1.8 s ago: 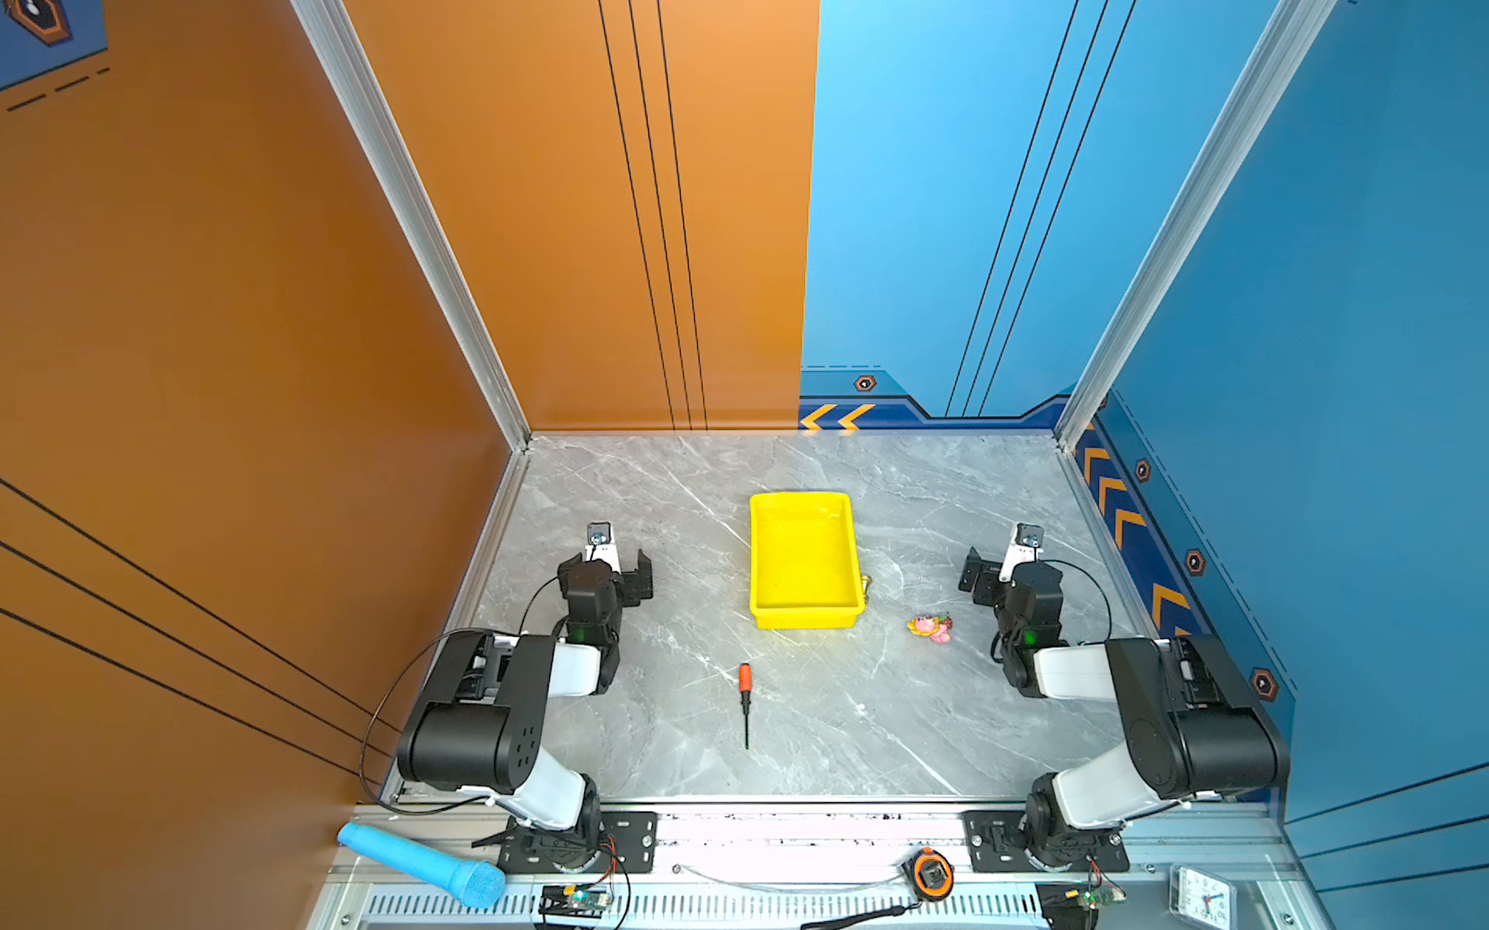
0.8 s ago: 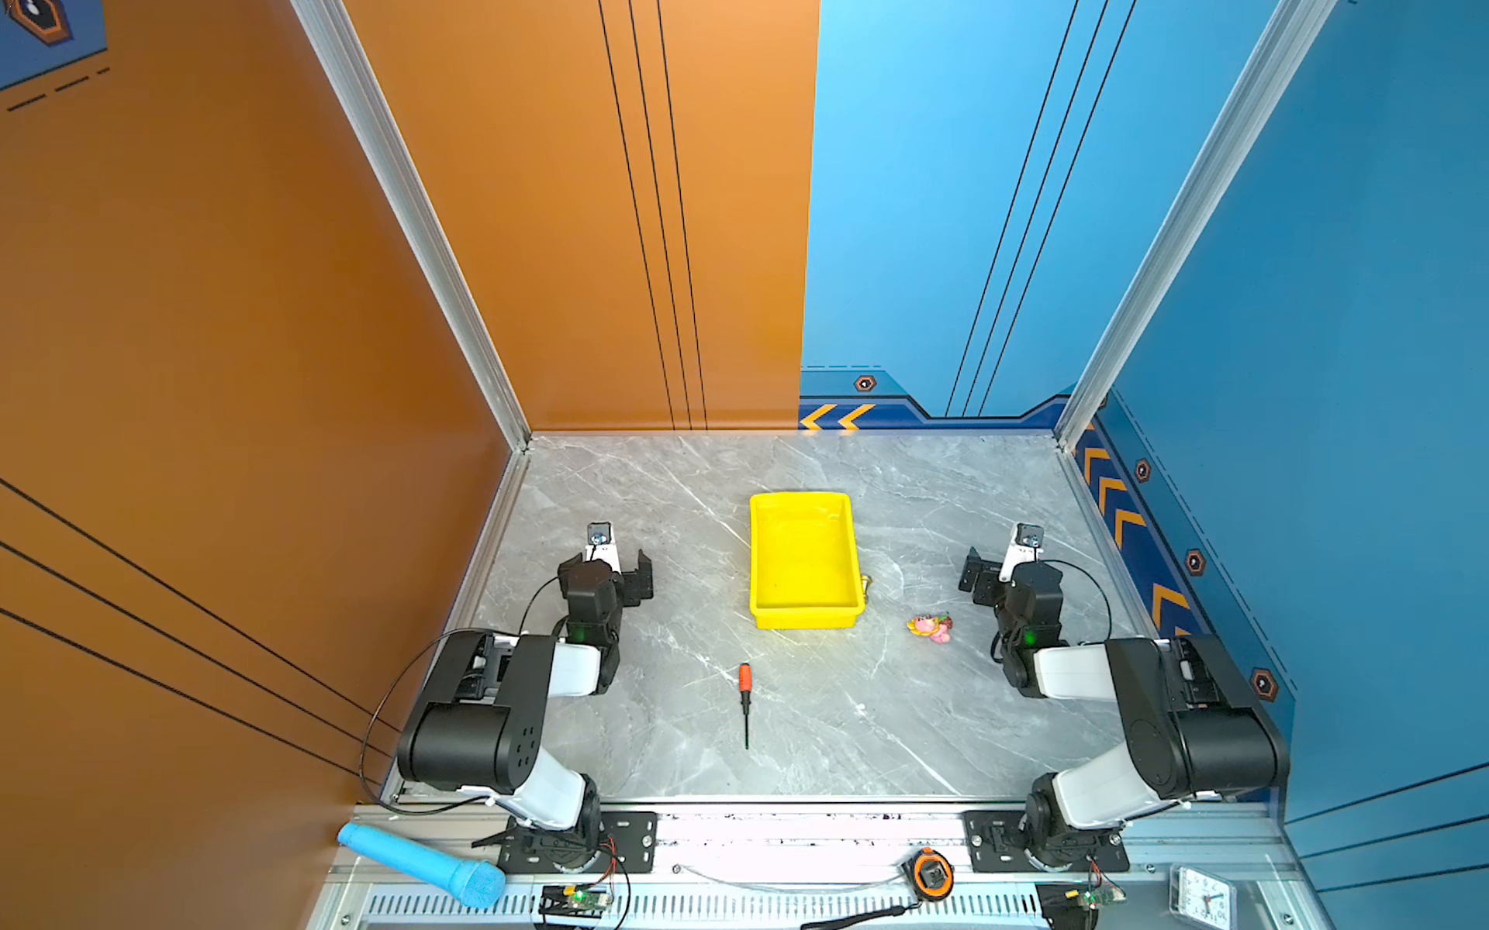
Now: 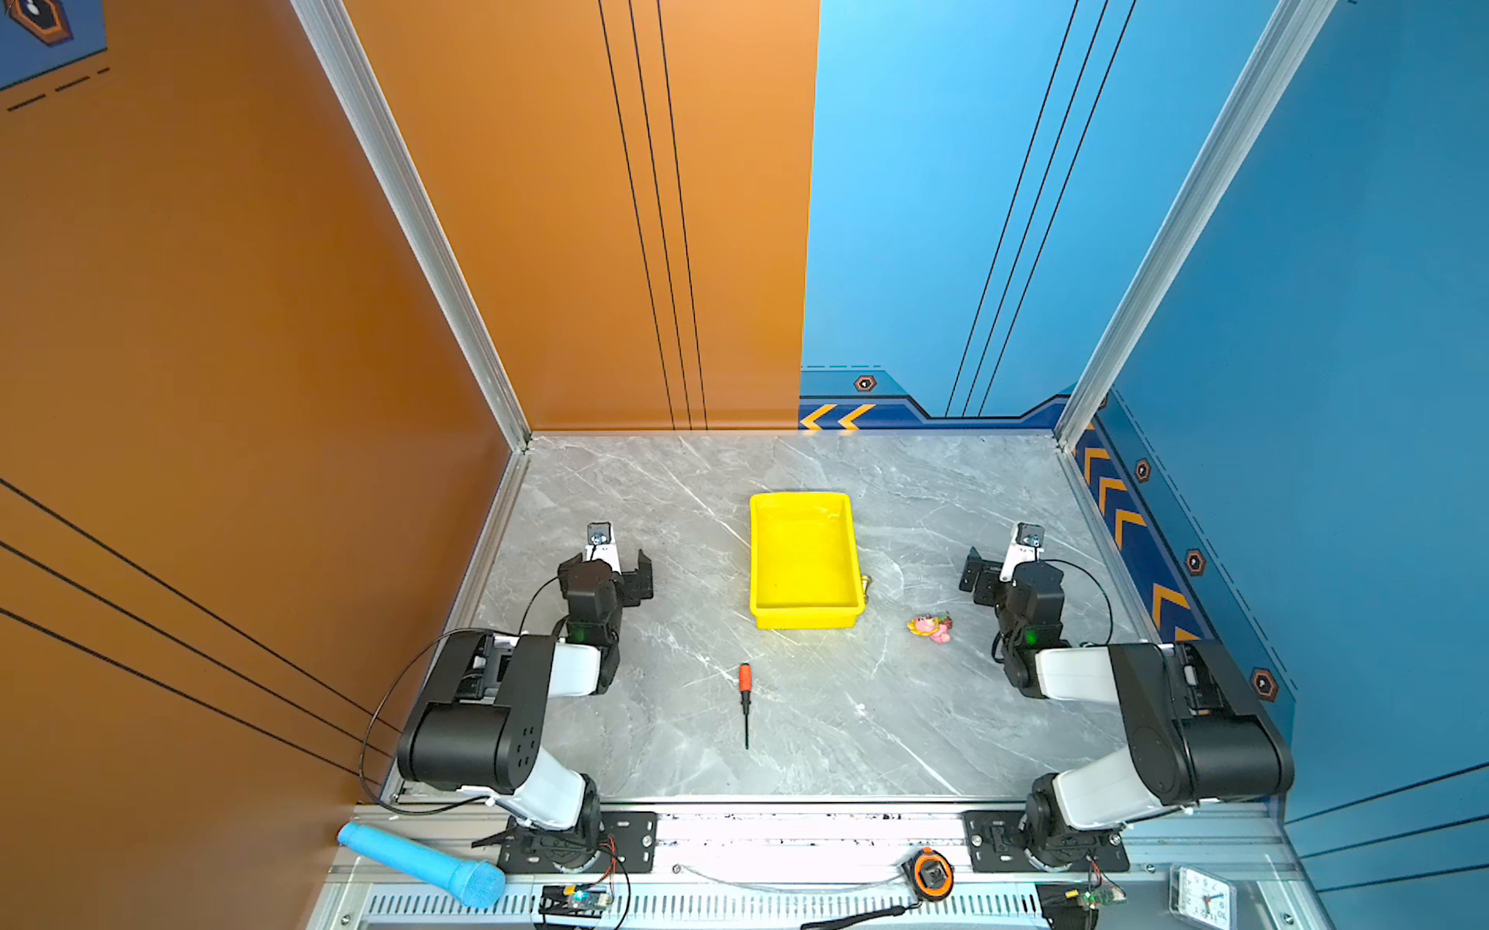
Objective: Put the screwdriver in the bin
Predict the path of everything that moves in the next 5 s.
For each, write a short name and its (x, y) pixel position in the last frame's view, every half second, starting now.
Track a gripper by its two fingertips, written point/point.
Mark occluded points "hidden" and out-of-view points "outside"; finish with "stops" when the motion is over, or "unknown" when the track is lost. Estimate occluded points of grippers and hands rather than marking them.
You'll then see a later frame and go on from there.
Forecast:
orange-handled screwdriver: (744, 700) (744, 700) (744, 700) (744, 700) (744, 700) (744, 700) (744, 700) (744, 700) (749, 700) (761, 686) (776, 639)
robot's left gripper: (584, 557)/(640, 554) (569, 554)/(627, 549) (571, 547)/(629, 536) (608, 597)/(665, 584) (671, 642)/(732, 634) (708, 670)/(765, 669) (725, 678)/(770, 678) (731, 677)/(767, 676) (745, 678)/(759, 677) (746, 680)/(758, 679) (775, 617)/(787, 617)
robot's right gripper: (974, 550)/(1033, 560) (976, 543)/(1039, 553) (975, 559)/(1042, 570) (945, 574)/(1011, 582) (894, 603)/(954, 595) (893, 618)/(952, 606) (881, 655)/(929, 627) (850, 713)/(881, 657) (849, 713)/(881, 656) (854, 703)/(889, 648) (854, 676)/(894, 625)

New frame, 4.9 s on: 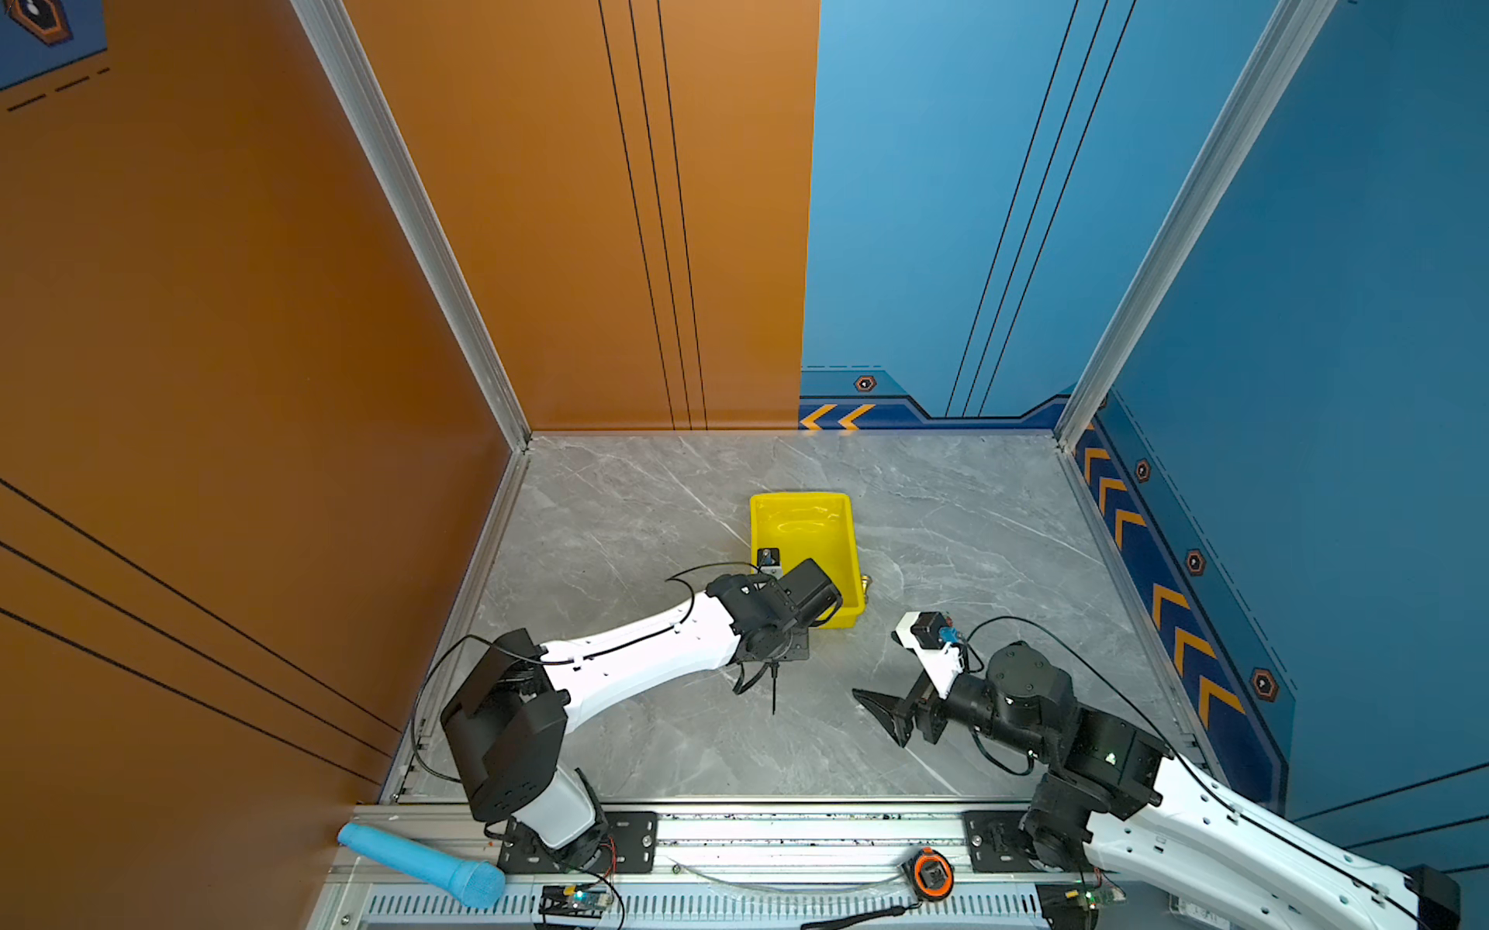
orange-handled screwdriver: (772, 665) (786, 570) (803, 537) (803, 546) (805, 563) stops
robot's left gripper: (770, 638)/(782, 638) (782, 543)/(793, 542) (797, 515)/(808, 514) (799, 526)/(809, 525) (800, 545)/(810, 544) (798, 554)/(808, 553) (796, 553)/(809, 552) (791, 553)/(813, 550) (774, 548)/(820, 543) (767, 558)/(827, 560) (668, 562)/(732, 561)
robot's right gripper: (854, 692)/(891, 638) (853, 638)/(898, 598) (846, 604)/(894, 571) (854, 592)/(903, 563) (858, 588)/(908, 561) (862, 583)/(914, 558) (865, 581)/(917, 556) (872, 577)/(926, 553) (880, 580)/(936, 558) (894, 578)/(951, 559) (907, 573)/(968, 562)

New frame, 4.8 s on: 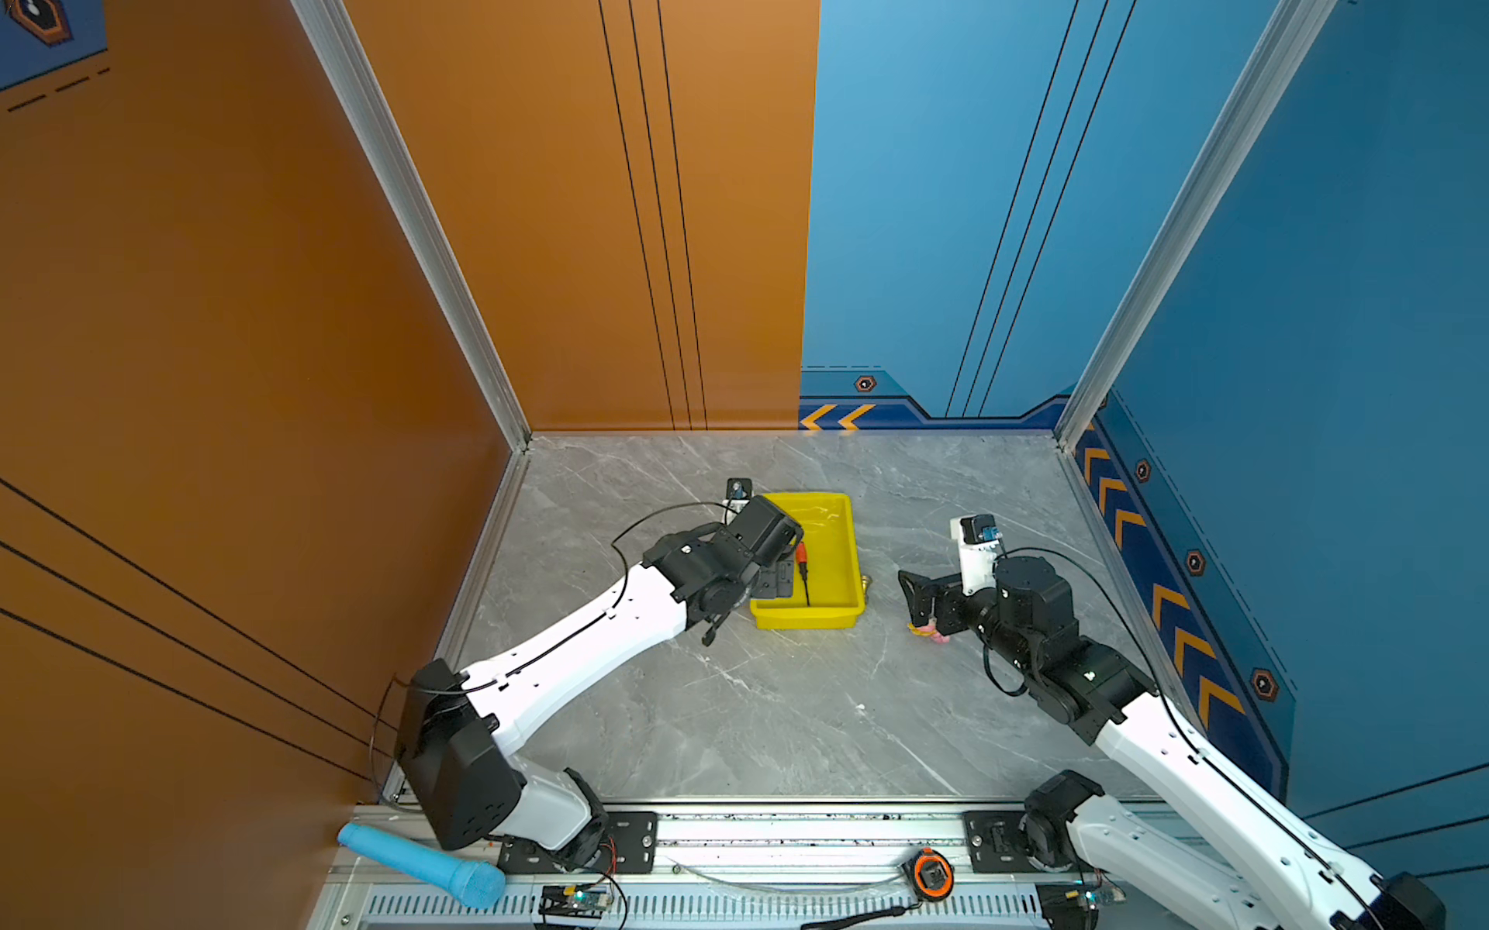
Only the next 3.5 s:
robot's left gripper: (713, 560)/(778, 563) (598, 590)/(661, 581) (545, 611)/(605, 592) (554, 594)/(613, 584) (561, 573)/(619, 563) (574, 562)/(630, 556) stops
robot's right gripper: (901, 574)/(960, 560) (931, 557)/(996, 555) (939, 567)/(1001, 571) (947, 548)/(1006, 550) (958, 548)/(1018, 553) (972, 548)/(1032, 556) stops

